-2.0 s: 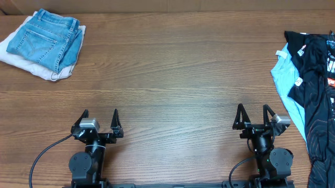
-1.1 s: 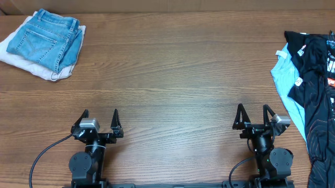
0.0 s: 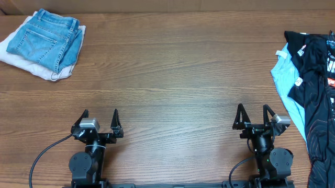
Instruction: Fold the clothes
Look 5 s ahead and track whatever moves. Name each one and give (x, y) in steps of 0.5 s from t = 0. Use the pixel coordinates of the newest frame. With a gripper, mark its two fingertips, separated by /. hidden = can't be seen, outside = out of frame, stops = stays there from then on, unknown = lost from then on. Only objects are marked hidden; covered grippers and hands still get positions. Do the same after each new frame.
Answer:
black printed finisher shirt: (326, 102) (326, 102) (326, 102) (326, 102) (326, 102) (326, 102) (326, 102) (326, 102) (326, 102) (325, 99) (309, 92)
robot's right gripper: (240, 105)/(265, 106) (233, 108)/(254, 106) (225, 114)/(241, 105) (246, 84)/(274, 82) (288, 51)/(315, 64) (310, 52)/(333, 67) (308, 62)/(327, 75) (309, 66)/(324, 77) (317, 75)/(317, 75) (331, 55)/(331, 55) (284, 36)/(284, 36)

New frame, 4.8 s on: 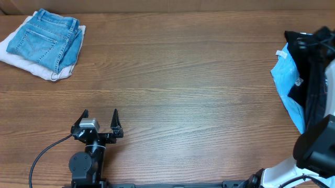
black printed finisher shirt: (323, 94) (287, 89) (247, 86) (222, 86) stops
robot's left gripper: (88, 111)/(115, 110) (88, 111)/(115, 110) (88, 111)/(115, 110) (88, 111)/(115, 110) (88, 111)/(115, 110) (86, 112)/(113, 109) (105, 111)/(125, 111) (119, 113)/(136, 117) (133, 89)/(148, 95) (144, 104)/(166, 101) (154, 90)/(178, 89)
robot's right gripper: (313, 39)/(313, 40) (237, 34)/(237, 34) (164, 49)/(164, 49) (145, 77)/(148, 76) (193, 54)/(223, 59) (203, 67)/(231, 73) (234, 92)/(267, 102) (243, 100)/(273, 115) (252, 100)/(278, 117) (252, 104)/(276, 122) (251, 102)/(275, 120)

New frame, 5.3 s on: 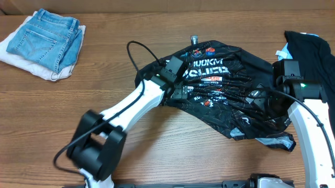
robot's left gripper: (156, 90)/(179, 89) (158, 84)/(176, 84) (164, 85)/(172, 85) (168, 85)/(168, 85) (168, 85)/(168, 85) (168, 85)/(168, 85) (168, 85)/(168, 85) (168, 85)/(168, 85) (168, 85)/(168, 85) (168, 85)/(168, 85) (164, 85)/(164, 85)
robot's right gripper: (251, 102)/(274, 121) (247, 107)/(269, 125) (235, 115)/(254, 132) (225, 117)/(239, 131) (218, 115)/(233, 126) (221, 119)/(231, 127) (222, 116)/(233, 123) (224, 116)/(232, 122) (225, 117)/(230, 121) (228, 120)/(228, 120) (233, 111)/(233, 111)

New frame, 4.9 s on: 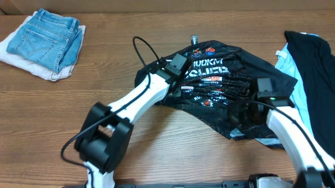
black printed finisher shirt: (221, 88) (214, 97) (205, 106) (180, 117) (170, 72) (171, 36) (169, 55) (169, 61) stops
robot's left gripper: (164, 88)/(164, 88) (154, 76)/(154, 76) (90, 94)/(90, 94) (75, 70)/(76, 70) (88, 2)/(88, 2) (66, 27)/(66, 27) (101, 77)/(104, 77) (105, 99)/(126, 95) (106, 107)/(121, 103) (98, 116)/(111, 110) (95, 117)/(105, 111)
robot's right gripper: (231, 117)/(231, 118) (251, 100)/(251, 100) (293, 96)/(293, 96) (296, 60)/(296, 60) outside (292, 19)/(292, 19) (263, 58)/(268, 61) (252, 74)/(271, 84) (240, 87)/(256, 97) (238, 86)/(256, 96) (237, 82)/(255, 92)

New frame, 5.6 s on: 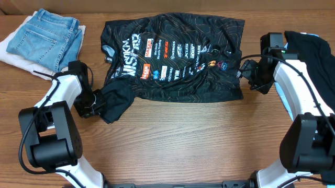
black printed finisher shirt: (169, 61) (169, 61) (169, 61) (169, 61) (169, 64) (169, 67) (169, 71) stops
robot's left gripper: (99, 114)/(100, 113) (98, 117)/(102, 114) (97, 117)/(103, 114) (99, 117)/(102, 114) (102, 125)/(102, 124) (98, 127)/(98, 127) (91, 131)/(93, 129) (94, 132)/(97, 130) (89, 131)/(104, 121) (87, 130)/(102, 122) (92, 141)/(104, 135)
robot's right gripper: (239, 77)/(255, 87) (238, 81)/(253, 91) (234, 89)/(246, 98) (237, 95)/(240, 97) (241, 100)/(241, 100) (248, 103)/(248, 103) (258, 105)/(258, 105) (259, 105)/(259, 105) (260, 104)/(260, 104) (260, 101)/(260, 101) (260, 100)/(260, 100)

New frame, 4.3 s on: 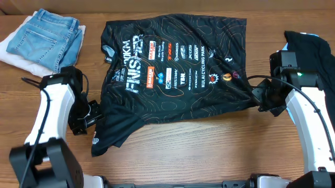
black printed finisher shirt: (169, 73) (169, 73) (169, 73) (169, 74) (174, 81) (177, 79) (181, 68) stops
robot's left gripper: (87, 133)/(103, 124) (89, 134)/(103, 127) (93, 142)/(105, 136) (102, 145)/(102, 145) (102, 140)/(102, 140) (106, 128)/(106, 128) (105, 91)/(105, 91) (110, 74)/(110, 74) (109, 67)/(110, 66) (100, 77)/(118, 65) (117, 86)/(117, 86)
robot's right gripper: (260, 103)/(260, 103) (260, 100)/(260, 101) (260, 99)/(260, 99) (260, 101)/(260, 101) (268, 113)/(268, 113) (269, 105)/(269, 106) (267, 87)/(268, 87) (263, 73)/(263, 74) (259, 72)/(259, 72) (252, 64)/(269, 82) (253, 76)/(255, 77)

